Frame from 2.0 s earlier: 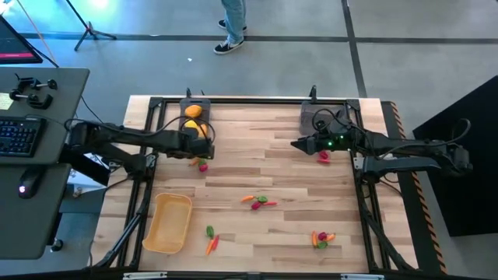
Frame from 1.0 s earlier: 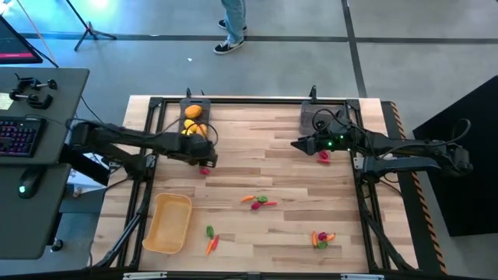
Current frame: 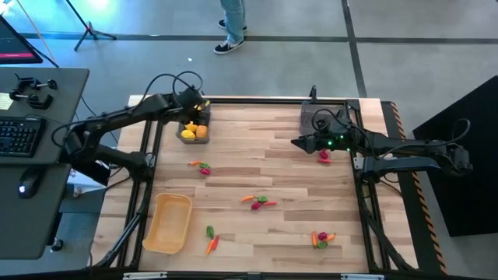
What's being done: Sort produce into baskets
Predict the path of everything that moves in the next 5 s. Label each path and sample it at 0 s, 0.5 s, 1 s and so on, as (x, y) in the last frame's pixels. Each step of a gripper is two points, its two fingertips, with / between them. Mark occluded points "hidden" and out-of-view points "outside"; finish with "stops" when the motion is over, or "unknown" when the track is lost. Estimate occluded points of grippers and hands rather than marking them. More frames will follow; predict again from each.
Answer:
robot's left gripper: (191, 117)/(198, 118) (191, 113)/(202, 116) (201, 124)/(212, 129) (205, 153)/(214, 159) (207, 161)/(208, 175) (206, 164)/(205, 177) (205, 168)/(204, 177) (205, 171)/(204, 180) (203, 172)/(203, 181) (207, 174)/(206, 183) (207, 175)/(206, 183)
robot's right gripper: (291, 141)/(298, 138) (291, 141)/(298, 139) (289, 145)/(295, 143) (286, 166)/(283, 162) (279, 165)/(280, 159) (281, 165)/(282, 160) (281, 164)/(283, 159) stops

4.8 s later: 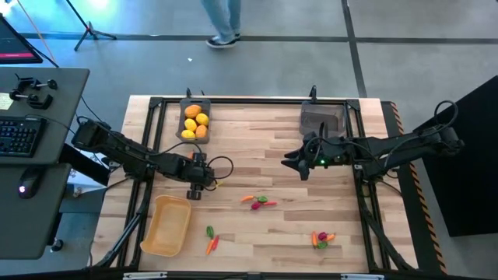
robot's left gripper: (207, 174)/(206, 183) (208, 176)/(208, 179) (193, 186)/(193, 187) (167, 215)/(168, 217) (166, 215)/(168, 218) (165, 214)/(168, 220) (161, 217)/(165, 227) (205, 176)/(208, 187) (221, 155)/(226, 164) (218, 149)/(223, 158) (219, 154)/(222, 163)
robot's right gripper: (282, 162)/(285, 156) (282, 161)/(285, 156) (282, 160)/(285, 154) (283, 159)/(286, 154) (283, 159)/(286, 154) (283, 159)/(286, 154) (281, 164)/(283, 159) (281, 172)/(282, 167) (269, 207)/(270, 198) (258, 206)/(260, 197) (263, 203)/(264, 194)

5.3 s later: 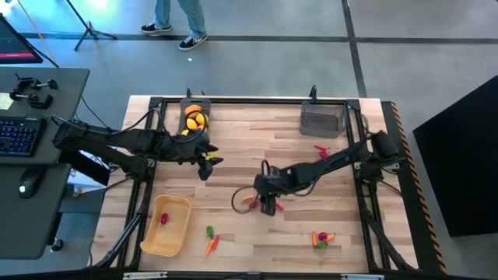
green pepper: hidden hidden hidden hidden hidden (204, 206) (182, 208) (184, 212) (179, 208) (179, 208) hidden
robot's left gripper: (218, 150)/(223, 159) (218, 150)/(223, 159) (218, 150)/(223, 159) (218, 150)/(222, 159) (207, 137)/(210, 146) (207, 136)/(211, 143) (208, 137)/(212, 144) (208, 137)/(212, 144) (206, 136)/(210, 144) (205, 141)/(208, 149) (216, 194)/(214, 206)
robot's right gripper: (258, 199)/(260, 190) (264, 204)/(269, 197) (265, 206)/(270, 200) (267, 203)/(268, 202) (240, 197)/(240, 197) (203, 203)/(203, 203) (181, 205)/(181, 205) (179, 208)/(180, 202) (198, 200)/(197, 195) (249, 190)/(249, 190) (270, 196)/(270, 196)

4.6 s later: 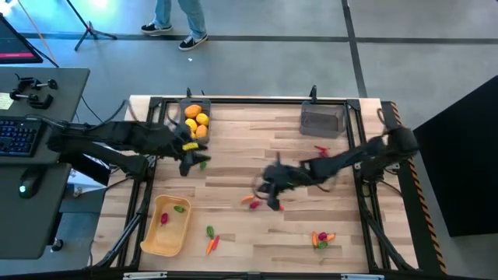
green pepper: (210, 232) hidden hidden hidden hidden hidden hidden hidden (174, 239) stops
robot's left gripper: (208, 149)/(211, 158) (213, 204)/(207, 215) (216, 224)/(206, 230) (216, 229)/(206, 235) (216, 228)/(210, 232) (216, 208)/(216, 209) (182, 207)/(182, 207) (170, 224)/(170, 225) (168, 220)/(170, 231) (219, 198)/(219, 210) (257, 200)/(260, 211)
robot's right gripper: (258, 191)/(258, 191) (270, 195)/(270, 195) (273, 194)/(273, 194) (273, 194)/(273, 194) (274, 193)/(274, 193) (275, 193)/(275, 193) (275, 192)/(275, 192) (275, 192)/(275, 192) (275, 192)/(275, 192) (270, 184)/(270, 184) (274, 161)/(274, 161)

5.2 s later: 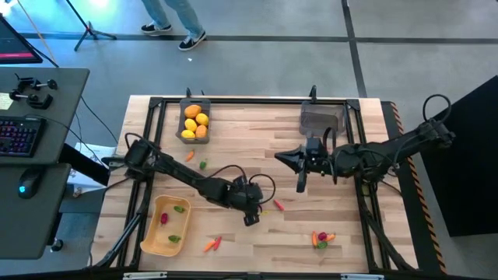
robot's left gripper: (256, 197)/(259, 207) (254, 202)/(256, 211) (251, 190)/(252, 191) (198, 208)/(198, 209) (166, 228)/(166, 228) (164, 224)/(165, 227) (169, 226)/(168, 236) (181, 228)/(181, 228) (182, 232)/(182, 232) (182, 245)/(182, 245) (184, 239)/(184, 239)
robot's right gripper: (276, 155)/(276, 155) (278, 153)/(278, 153) (278, 152)/(278, 152) (282, 157)/(282, 157) (282, 156)/(282, 155) (279, 163)/(279, 163) (279, 164)/(279, 164) (277, 166)/(277, 166) stops

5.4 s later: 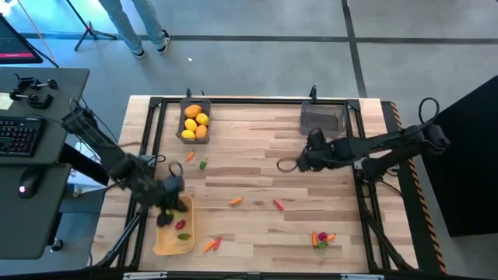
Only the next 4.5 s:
purple pepper: hidden (324, 155) (324, 155) hidden (259, 168) (206, 206) (187, 213) stops
robot's left gripper: (188, 212)/(188, 212) (196, 190)/(196, 190) (198, 182)/(198, 182) (203, 160)/(203, 160) (210, 135)/(210, 135) (212, 141)/(212, 141) stops
robot's right gripper: (309, 151)/(310, 151) (319, 156)/(326, 153) (319, 155)/(327, 152) (309, 151)/(311, 150) (256, 169)/(256, 169) (205, 206)/(205, 206) (177, 216)/(177, 215) (183, 217)/(185, 206) (230, 207)/(227, 195) (256, 204)/(252, 194)

